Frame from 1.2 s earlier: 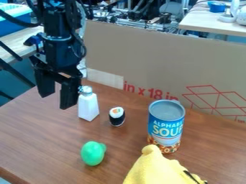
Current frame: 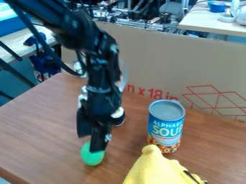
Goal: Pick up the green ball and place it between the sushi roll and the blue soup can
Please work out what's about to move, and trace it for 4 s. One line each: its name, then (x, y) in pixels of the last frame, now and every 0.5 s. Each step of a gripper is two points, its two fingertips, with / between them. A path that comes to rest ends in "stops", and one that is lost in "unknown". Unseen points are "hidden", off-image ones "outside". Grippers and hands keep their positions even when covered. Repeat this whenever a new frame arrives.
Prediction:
green ball: (93, 153) (93, 152) (86, 137) (74, 102) (87, 93) (111, 107) (119, 122) (122, 129) (126, 131)
black robot gripper: (84, 136)/(98, 151) (88, 144)/(101, 159) (85, 134)/(98, 149) (73, 101)/(87, 114) (85, 92)/(99, 103) (109, 105)/(122, 118) (116, 119)/(130, 132) (118, 126)/(132, 139) (118, 126)/(132, 138)

